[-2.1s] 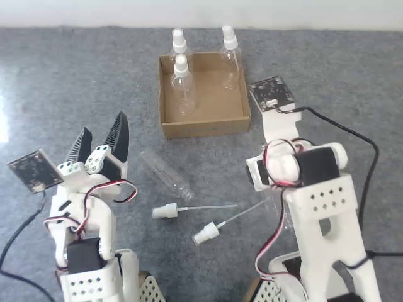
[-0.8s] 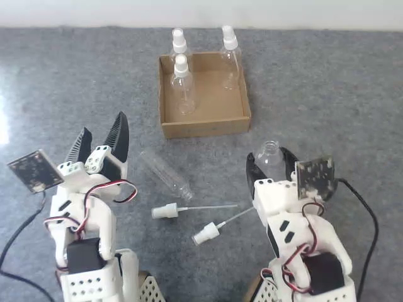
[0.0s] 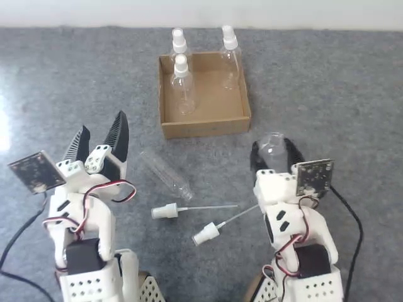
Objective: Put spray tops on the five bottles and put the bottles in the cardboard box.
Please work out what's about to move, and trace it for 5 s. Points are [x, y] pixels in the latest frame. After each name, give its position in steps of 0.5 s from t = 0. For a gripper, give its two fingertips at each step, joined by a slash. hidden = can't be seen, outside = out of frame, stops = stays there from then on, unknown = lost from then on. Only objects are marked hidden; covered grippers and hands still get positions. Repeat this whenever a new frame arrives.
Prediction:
clear plastic bottle: [275, 159] [287, 155] stops
left gripper: [84, 125]/[122, 110] [80, 121]/[123, 111] [94, 137]/[139, 132] [110, 152]/[151, 146] [127, 167]/[163, 158] [143, 180]/[175, 172] [157, 193]/[191, 187] [157, 193]/[191, 187] [154, 204]/[188, 199] [151, 206]/[190, 195] [151, 211]/[191, 198]
right gripper: [256, 141]/[285, 138] [271, 133]/[300, 133] stops

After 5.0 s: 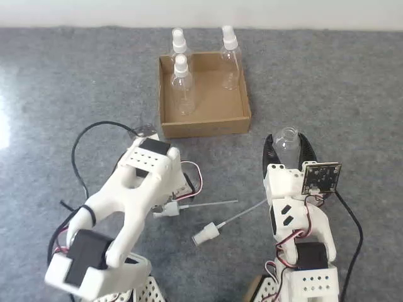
white spray top with tube: [185, 207] [186, 206] [186, 209] [186, 209] [183, 206] [182, 205] [161, 199] [130, 194] [101, 191] [77, 184] [66, 180]
left gripper: [151, 211]/[191, 198] [154, 215]/[190, 204] [159, 215]/[192, 205] [162, 214]/[191, 205] [167, 210]/[187, 204] [168, 209]/[185, 204] [146, 202]/[162, 197] [116, 195]/[131, 192] [92, 191]/[106, 191] [72, 184]/[86, 188] [68, 183]/[83, 190]

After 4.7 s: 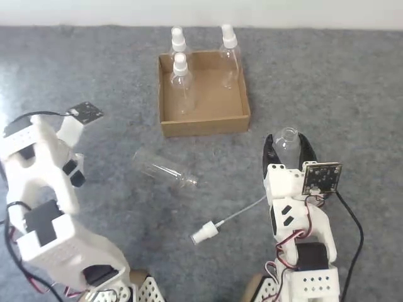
white spray top with tube: [68, 179] [66, 182] [69, 186] [75, 188] [78, 190] [76, 189] [72, 188] [68, 186] [62, 182] stops
left gripper: [66, 181]/[79, 187] [69, 184]/[85, 191] [72, 182]/[87, 188] [77, 185]/[93, 189] [80, 186]/[97, 189] [77, 185]/[93, 187] [73, 185]/[89, 187] [68, 183]/[84, 185] [61, 180]/[76, 182] [60, 178]/[76, 178] [59, 172]/[75, 172]

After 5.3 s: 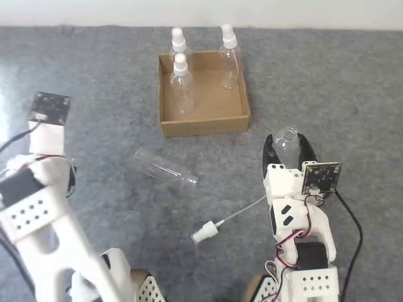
clear plastic bottle: [287, 155] [281, 155] [278, 157] [268, 162] [253, 167] [242, 172] [237, 175] [236, 176] [232, 179] stops
white spray top with tube: [60, 179] [69, 171] [85, 144] [88, 122] [105, 108] [142, 106] [174, 108] [188, 115] [197, 122] [206, 134] [219, 153]
left gripper: [58, 166]/[75, 165] [58, 150]/[77, 148] [67, 127]/[86, 119] [67, 108]/[85, 97] [82, 93]/[103, 81] [120, 89]/[147, 80] [153, 89]/[180, 84] [166, 95]/[195, 91] [176, 101]/[204, 98] [188, 115]/[213, 112] [204, 131]/[227, 132]
right gripper: [271, 134]/[299, 132] [263, 135]/[292, 133] [261, 137]/[288, 134] [249, 146]/[276, 142] [233, 153]/[260, 146] [222, 163]/[248, 152] [218, 167]/[242, 152] [217, 168]/[241, 152] [212, 171]/[237, 154] stops

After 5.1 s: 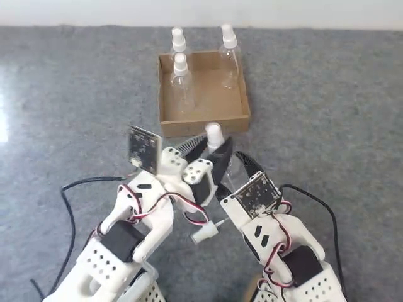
clear plastic bottle: [232, 178] [233, 178] [235, 176] [235, 176] [238, 176] [239, 176] [243, 174] [256, 169] [273, 162] [275, 158] [275, 152]
white spray top with tube: [222, 157] [230, 164] [230, 164] [227, 162] [234, 166] [236, 166] [240, 163] [255, 157] [272, 149] [276, 143] [277, 137]
left gripper: [208, 135]/[230, 136] [217, 140]/[241, 143] [217, 140]/[240, 144] [213, 139]/[237, 141] [220, 147]/[248, 153] [222, 151]/[250, 159] [220, 151]/[248, 162] [220, 152]/[247, 162] [220, 152]/[247, 162] [220, 152]/[248, 163] [222, 155]/[248, 166]
right gripper: [213, 170]/[237, 152] [215, 170]/[239, 152] [217, 167]/[241, 150] [217, 167]/[241, 150] [220, 166]/[245, 149] [220, 165]/[246, 148] [224, 163]/[250, 147] [237, 154]/[264, 142] [253, 141]/[282, 134] [256, 135]/[287, 129] [256, 130]/[290, 123]

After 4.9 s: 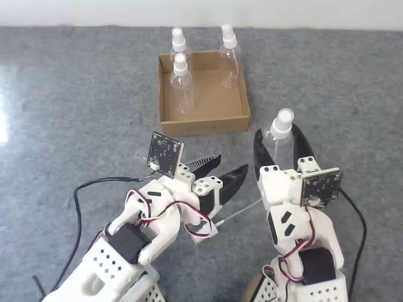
clear plastic bottle: [278, 153] [263, 148] [252, 135] [249, 135] [263, 131] [267, 123] [262, 109] [255, 92] [245, 81] [236, 79] [226, 80]
white spray top with tube: [280, 137] [264, 137] [260, 138] [259, 140] [272, 137] [276, 129] [270, 111] [260, 87] [247, 70] [237, 67] [227, 67]
left gripper: [221, 155]/[248, 164] [226, 157]/[248, 171] [218, 147]/[241, 160] [208, 140]/[237, 146] [130, 115]/[155, 111] [85, 107]/[93, 105] [67, 123]/[71, 121] [65, 128]/[69, 127] stops
right gripper: [259, 129]/[293, 123] [243, 133]/[277, 124] [238, 133]/[270, 123] [239, 133]/[269, 123] [252, 128]/[283, 121] [254, 120]/[287, 111] [248, 104]/[281, 96] [239, 82]/[273, 75] [228, 67]/[260, 62] [220, 60]/[251, 57] [212, 60]/[242, 57]

